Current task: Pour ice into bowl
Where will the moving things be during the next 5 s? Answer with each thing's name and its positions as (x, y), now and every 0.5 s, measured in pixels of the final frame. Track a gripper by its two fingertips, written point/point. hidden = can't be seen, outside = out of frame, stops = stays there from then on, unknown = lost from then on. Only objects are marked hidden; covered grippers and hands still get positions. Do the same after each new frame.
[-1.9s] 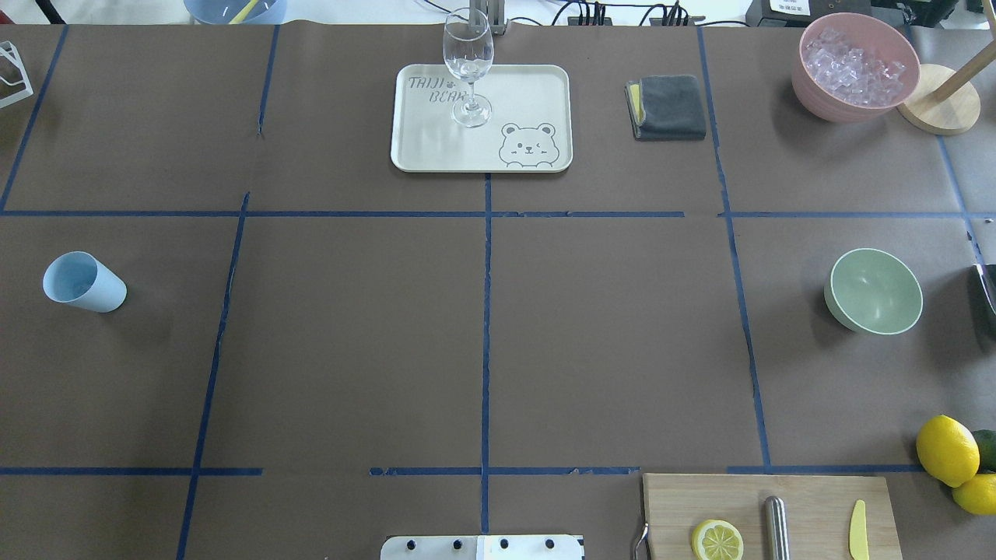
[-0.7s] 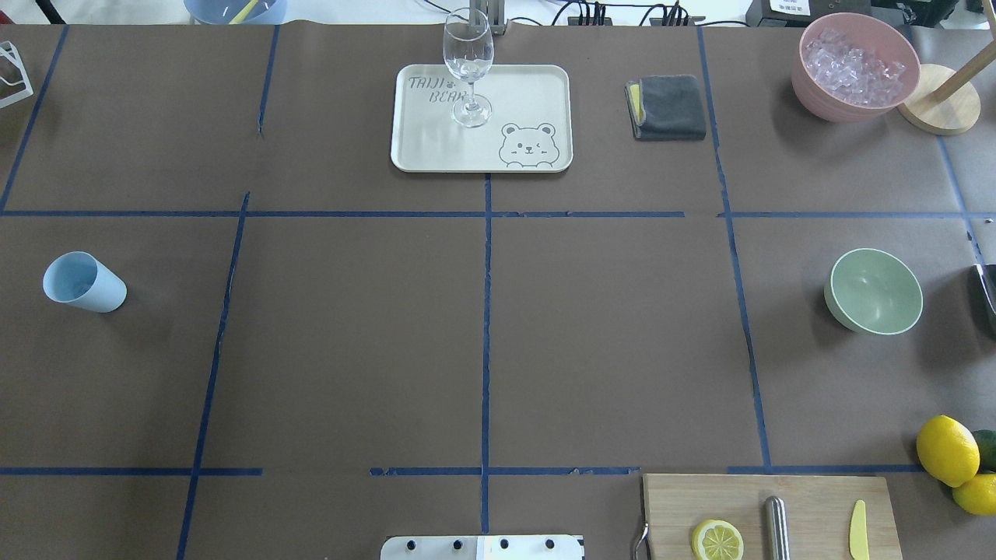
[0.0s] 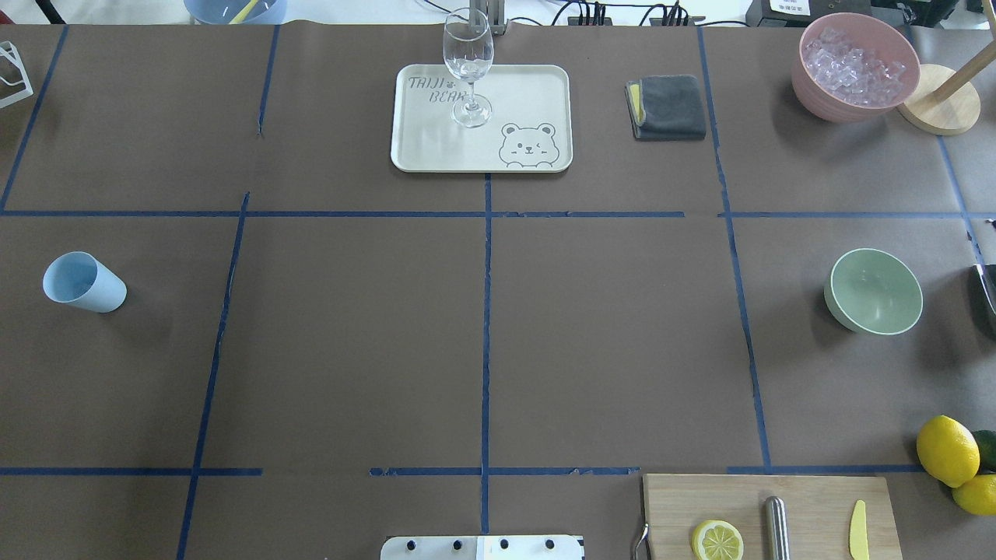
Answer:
green bowl: (873, 291) (873, 291) (873, 291) (873, 291) (847, 278) (760, 246) (544, 233) (398, 259) (355, 284) (340, 295) (339, 296)
robot's right gripper: outside (929, 267)/(963, 242) (891, 283)/(927, 257) (874, 281)/(899, 262) (876, 260)/(879, 258) (795, 233)/(797, 232) (594, 226)/(597, 226) (447, 258)/(450, 258) (387, 288)/(390, 288) (375, 294)/(385, 294) (350, 249)/(407, 254)

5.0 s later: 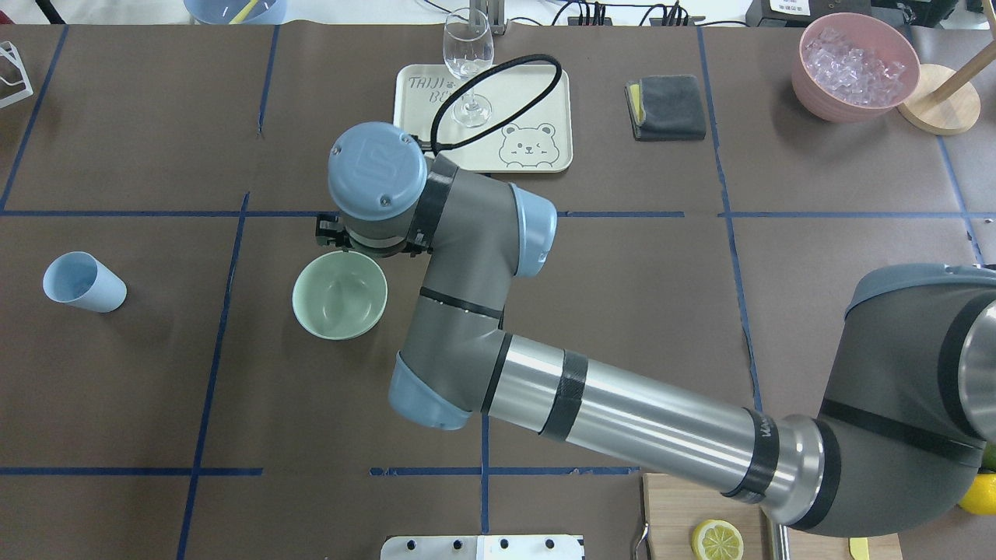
robot's left gripper: outside outside outside outside outside outside outside/(46, 234) (26, 275)/(85, 280) (25, 295)/(86, 300) (32, 296)/(93, 300) (53, 297)/(112, 301)
robot's right gripper: (350, 249)/(407, 253) (478, 160)/(539, 158) (724, 107)/(776, 87) (963, 136)/outside outside outside stops

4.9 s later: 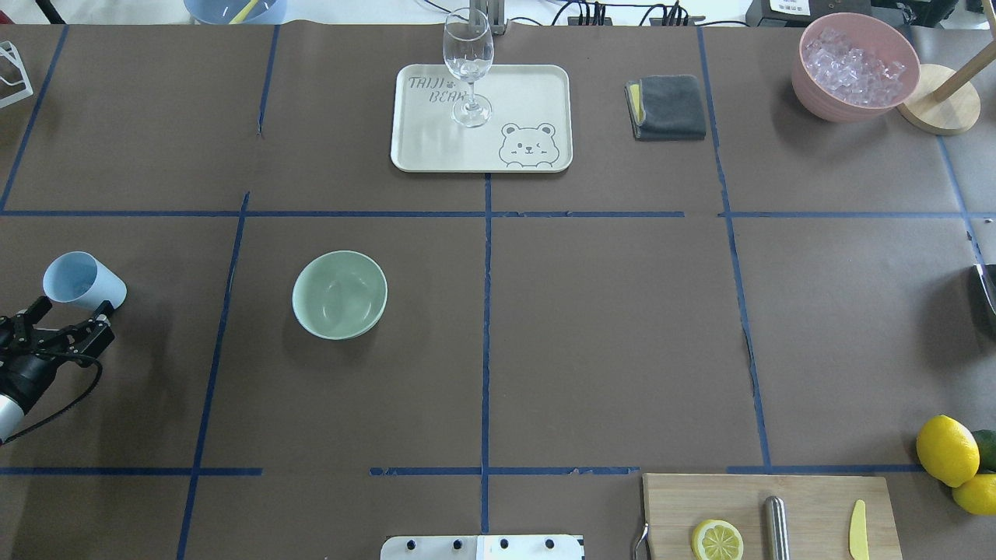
light blue cup: (84, 282) (85, 279) (85, 277) (86, 275) (86, 273) (90, 269) (111, 257) (171, 233) (222, 229) (243, 237) (262, 247)
ice cubes: hidden hidden hidden hidden hidden hidden (126, 257) (171, 238) (221, 231) (242, 240) (261, 250)
robot's left gripper: (51, 297)/(110, 302) (48, 287)/(107, 290) (62, 269)/(120, 269) (67, 268)/(124, 268) (78, 269)/(133, 269) (91, 264)/(132, 264) (117, 242)/(162, 253) (162, 211)/(209, 231) (208, 198)/(250, 226) (222, 199)/(255, 231) (254, 211)/(278, 244)

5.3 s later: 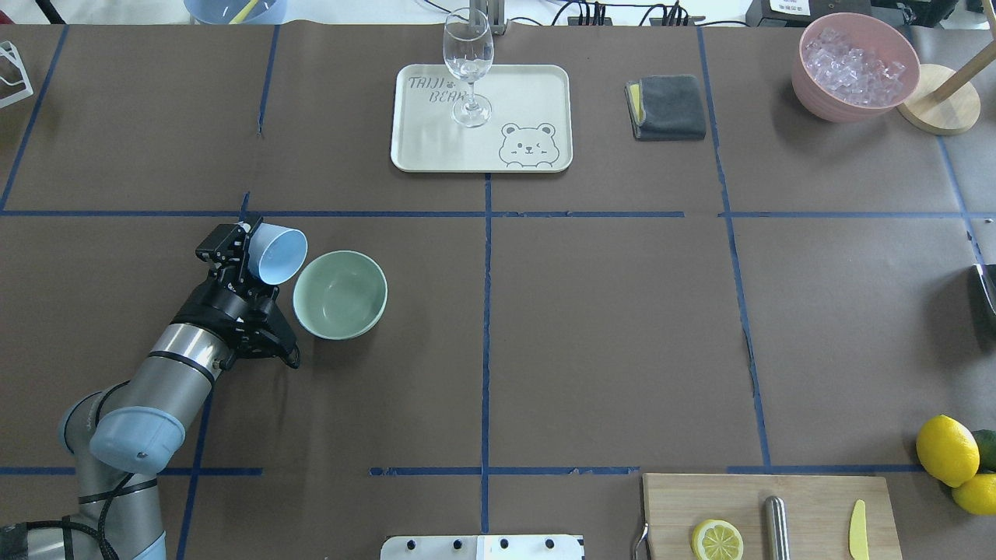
light blue cup: (272, 252) (279, 244) (278, 241) (277, 241) (276, 241) (284, 237) (293, 233) (295, 233) (266, 235) (187, 246) (115, 261)
ice cubes: (272, 255) hidden hidden hidden (347, 302) stops
robot's left gripper: (262, 211)/(281, 244) (272, 202)/(283, 233) (281, 199)/(282, 228) (283, 198)/(276, 224) (286, 201)/(275, 225) (286, 199)/(275, 223) (287, 185)/(296, 217) (281, 190)/(318, 224) (262, 207)/(308, 231) (188, 234)/(232, 242) (105, 261)/(146, 260)

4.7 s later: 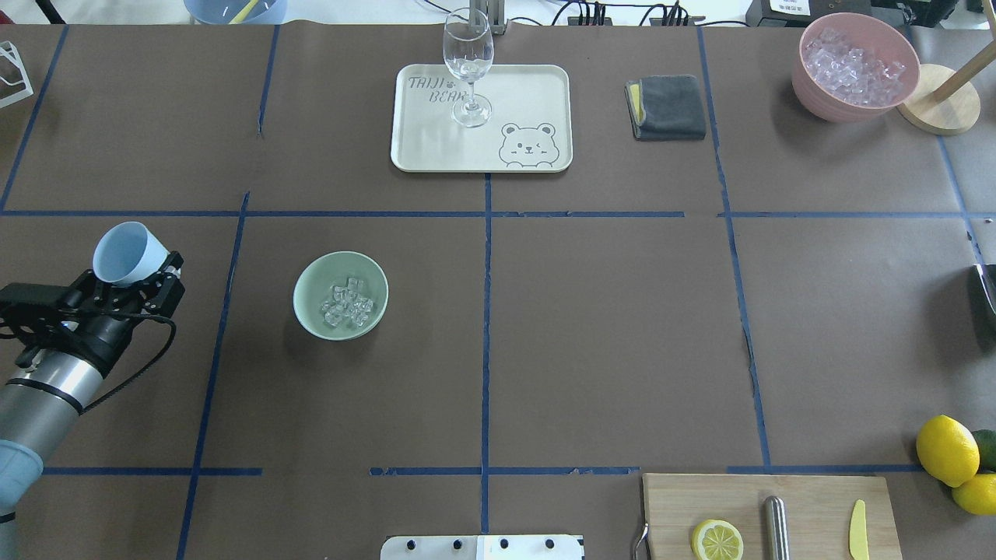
light blue cup: (134, 255) (101, 267) (73, 279) (75, 283) stops
robot's left gripper: (142, 246)/(185, 250) (87, 270)/(129, 269) (73, 275)/(115, 273) (62, 280)/(120, 277) (58, 270)/(117, 271) (7, 230)/(72, 239) outside outside outside outside outside
robot's right gripper: outside outside outside outside outside outside outside outside (973, 173)/outside (802, 174)/(843, 150) (598, 199)/(653, 185)

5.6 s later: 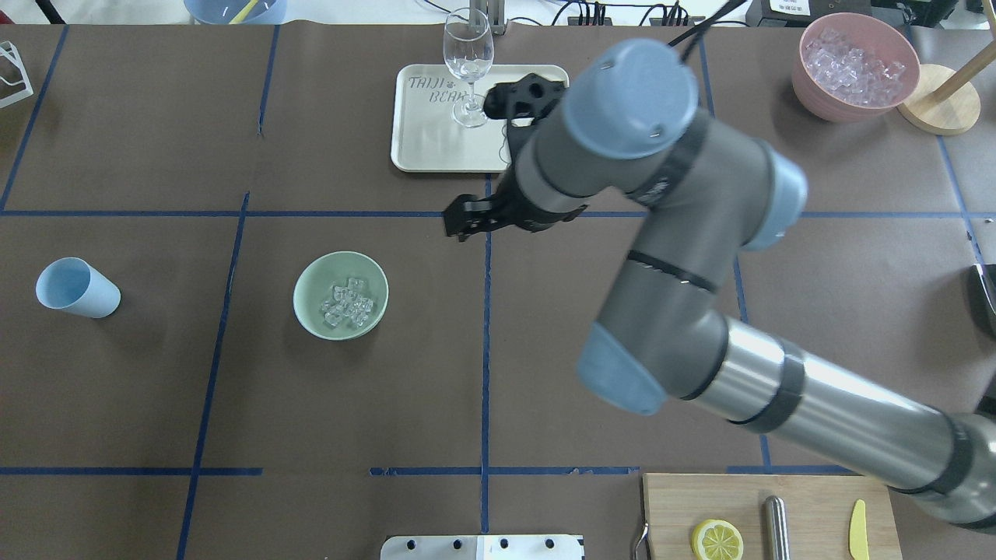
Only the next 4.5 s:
green bowl: (339, 296) (339, 296) (339, 296) (340, 301) (341, 280) (450, 237) (653, 233) (788, 277) (823, 295) (826, 293)
ice cubes: (347, 303) (347, 303) (347, 303) (347, 309) (348, 290) (449, 251) (641, 247) (772, 290) (805, 307) (809, 305)
robot's right gripper: (387, 249)/(454, 244) (355, 286)/(409, 282) (368, 300)/(409, 296) (385, 302)/(389, 301) (386, 273)/(390, 273) (493, 224)/(496, 224) (680, 218)/(682, 217) (807, 260)/(809, 259) (845, 284)/(847, 283) (854, 270)/(865, 265)

